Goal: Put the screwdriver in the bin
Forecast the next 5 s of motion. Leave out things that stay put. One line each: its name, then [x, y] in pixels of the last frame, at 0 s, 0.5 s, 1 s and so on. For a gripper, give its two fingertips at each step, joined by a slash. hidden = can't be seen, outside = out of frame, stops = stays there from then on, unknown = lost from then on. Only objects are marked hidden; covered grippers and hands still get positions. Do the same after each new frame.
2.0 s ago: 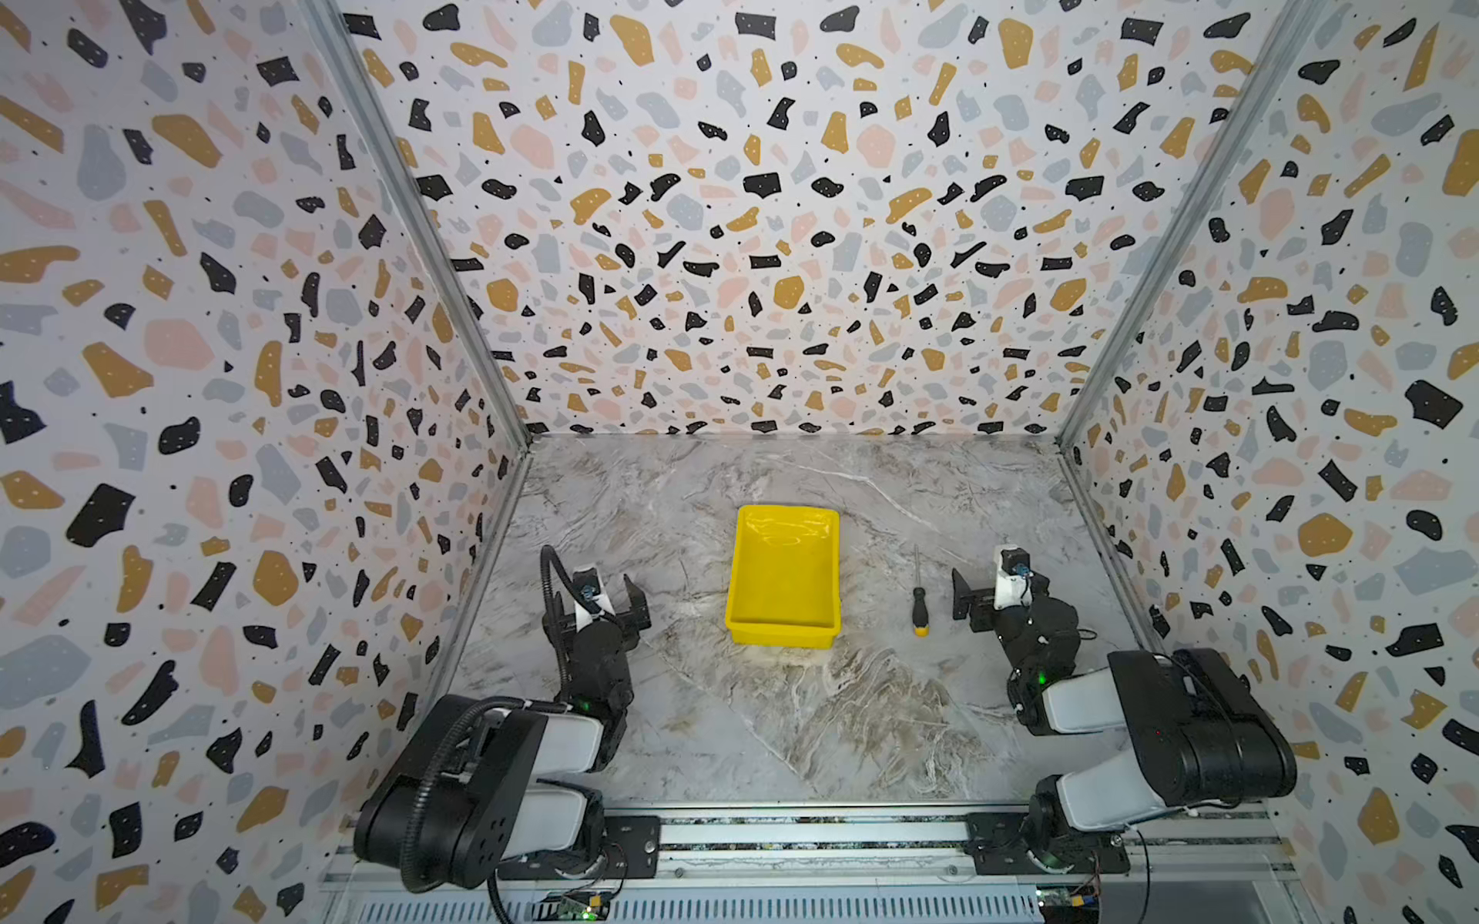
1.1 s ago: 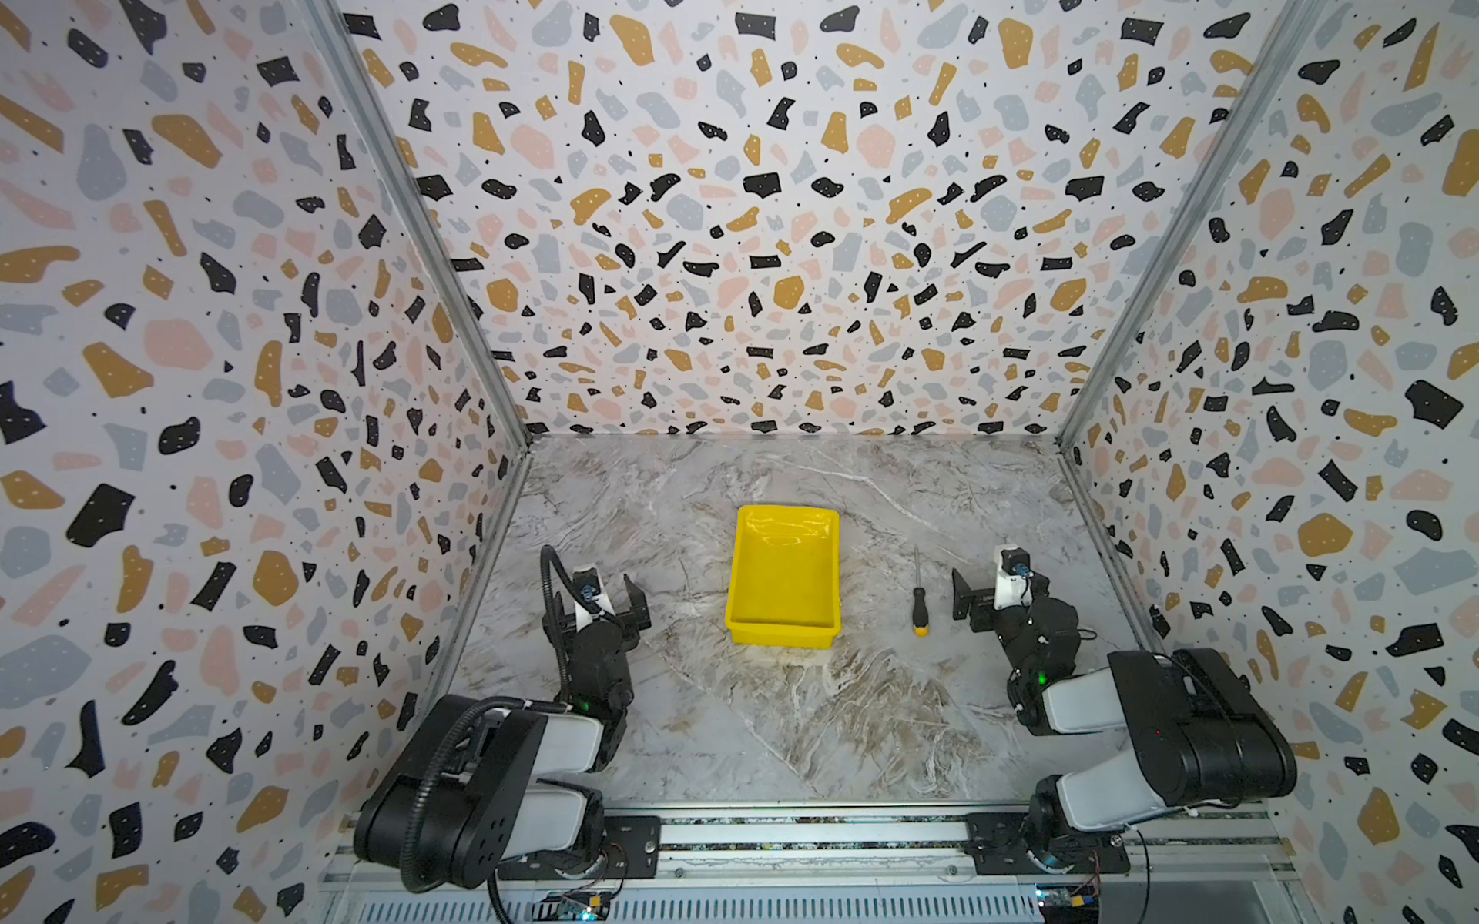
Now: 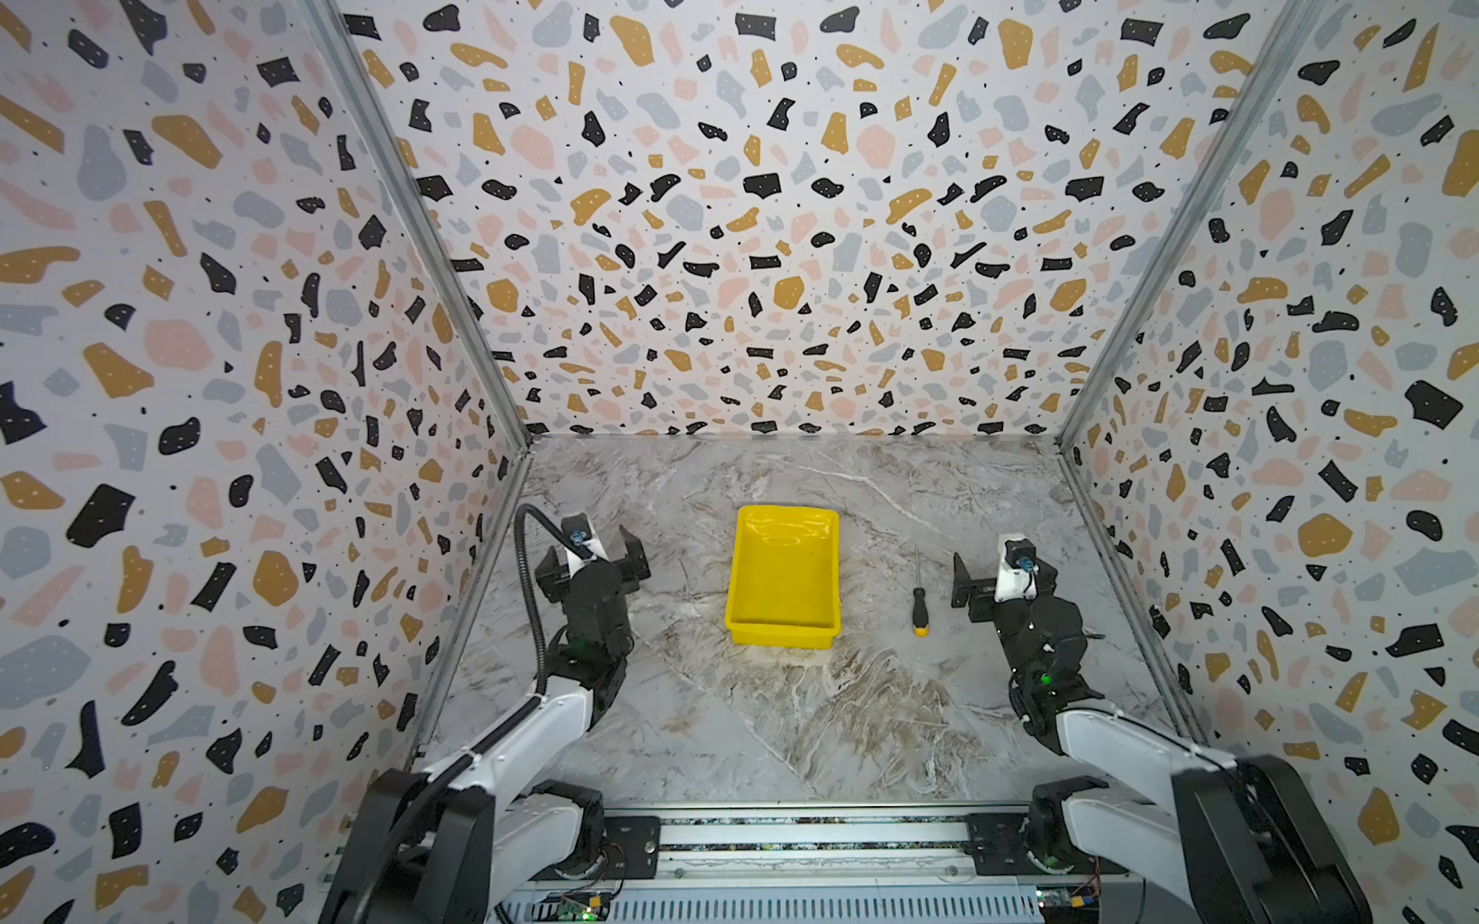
black and yellow screwdriver: [920, 601] [920, 601] [920, 601] [920, 601] [920, 601] [920, 601] [920, 601] [920, 601] [920, 601] [920, 601] [877, 579]
left gripper: [548, 547]/[622, 527] [545, 633]/[622, 598] [540, 654]/[625, 614] [537, 662]/[624, 620] [557, 644]/[629, 612] stops
right gripper: [957, 554]/[1035, 554] [971, 591]/[1040, 603] [957, 613]/[1030, 630] [949, 620]/[1021, 639] [954, 601]/[1012, 617] [911, 616]/[949, 621] [906, 617]/[937, 619] [910, 617]/[929, 619] [910, 617]/[929, 619] [910, 615]/[929, 617] [869, 597]/[886, 600]

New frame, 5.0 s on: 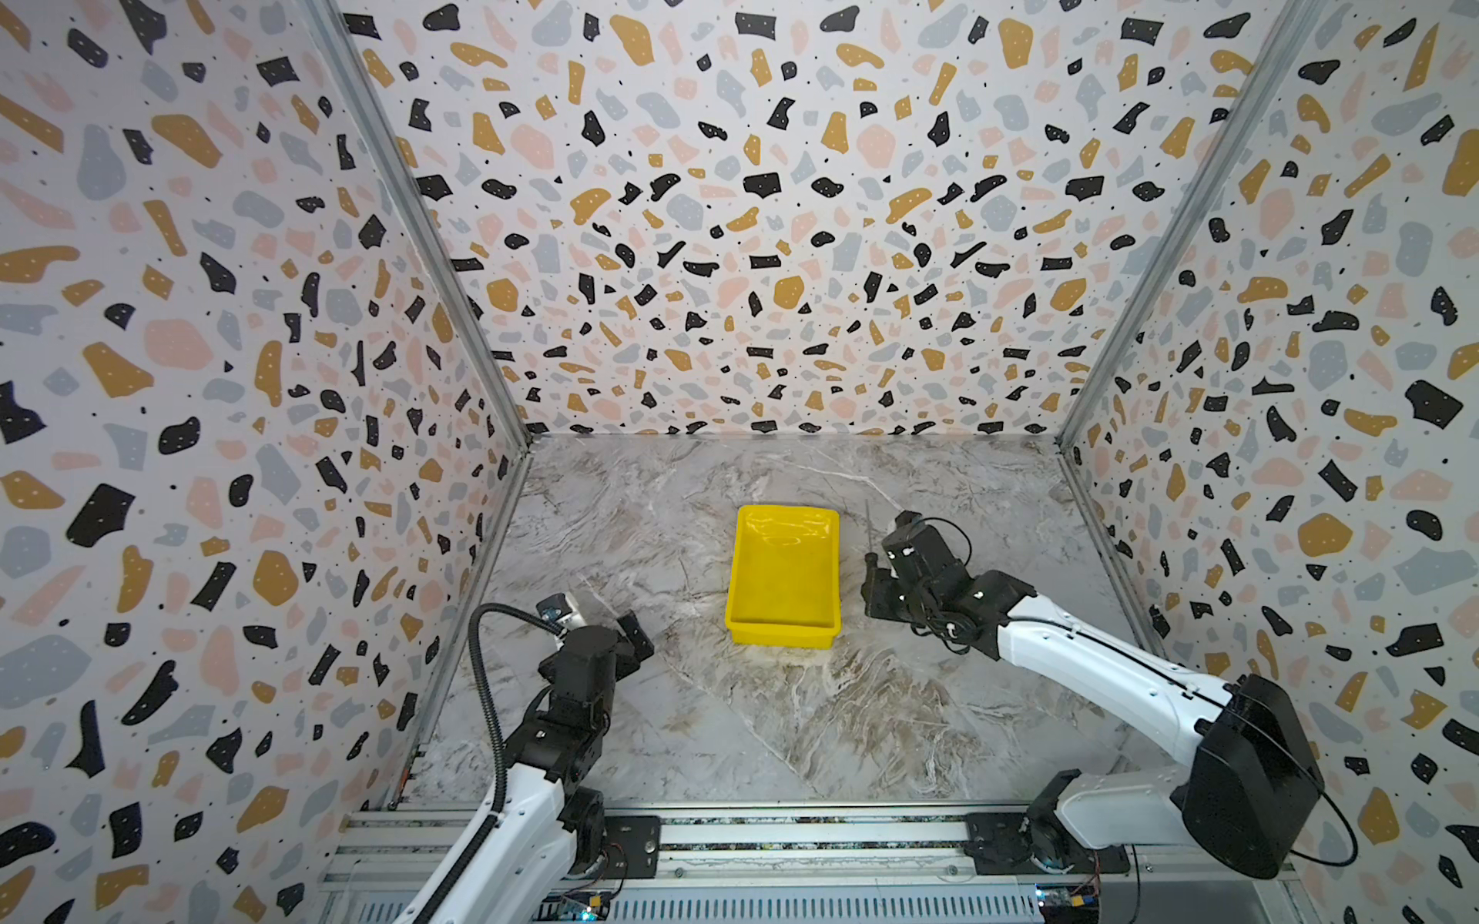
black and yellow screwdriver: [873, 577] [786, 571] [769, 567] [761, 577] [755, 577] [749, 583] stops
right gripper: [867, 596]/[883, 598] [779, 591]/[795, 594] [760, 588]/[776, 590] [752, 598]/[768, 600] [746, 596]/[762, 599] [741, 595]/[763, 600] [780, 599]/[821, 603] [867, 617]/[931, 614] [928, 577]/[999, 577] [962, 557]/[1036, 560] [975, 554]/[1048, 563]

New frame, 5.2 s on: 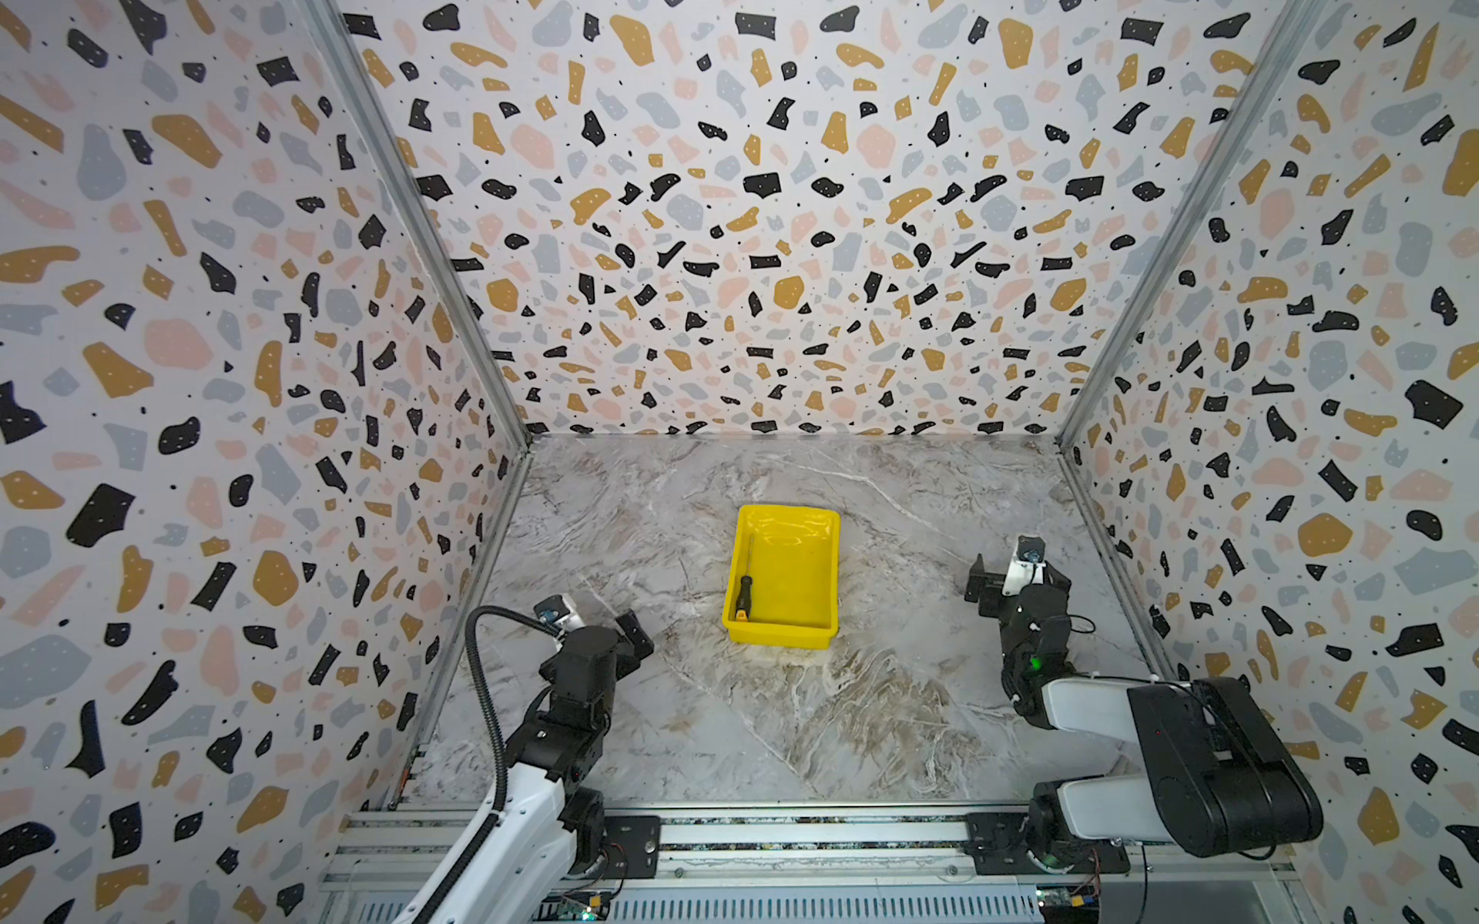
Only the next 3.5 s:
left gripper: [562, 642]/[631, 610] [562, 642]/[631, 610] [542, 621]/[612, 579] [539, 605]/[611, 574] [551, 598]/[622, 580] [558, 594]/[631, 579] stops

